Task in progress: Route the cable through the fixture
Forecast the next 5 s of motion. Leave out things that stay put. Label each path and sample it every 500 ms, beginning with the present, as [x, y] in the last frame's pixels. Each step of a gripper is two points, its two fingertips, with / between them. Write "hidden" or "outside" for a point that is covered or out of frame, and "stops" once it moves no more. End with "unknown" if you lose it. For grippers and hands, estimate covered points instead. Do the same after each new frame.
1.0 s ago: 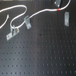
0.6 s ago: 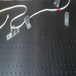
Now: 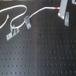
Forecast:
white cable with red band: [30, 17] [30, 16] [30, 15] [30, 15] [30, 14] [30, 14] [30, 14] [30, 13] [30, 13] [30, 12] [30, 12]
robot gripper: [74, 4]/[75, 3] [72, 5]/[73, 4] [69, 7]/[71, 6] [67, 8]/[69, 7] [64, 9]/[66, 8] [62, 10]/[64, 9] [61, 11]/[62, 10] [59, 12]/[60, 11] [58, 13]/[59, 12] [57, 13]/[58, 12] [56, 13]/[57, 12]

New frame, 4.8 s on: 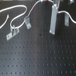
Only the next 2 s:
robot gripper: [56, 13]/[57, 12] [56, 15]/[57, 14] [56, 19]/[58, 18] [56, 21]/[58, 20] [56, 21]/[57, 20]

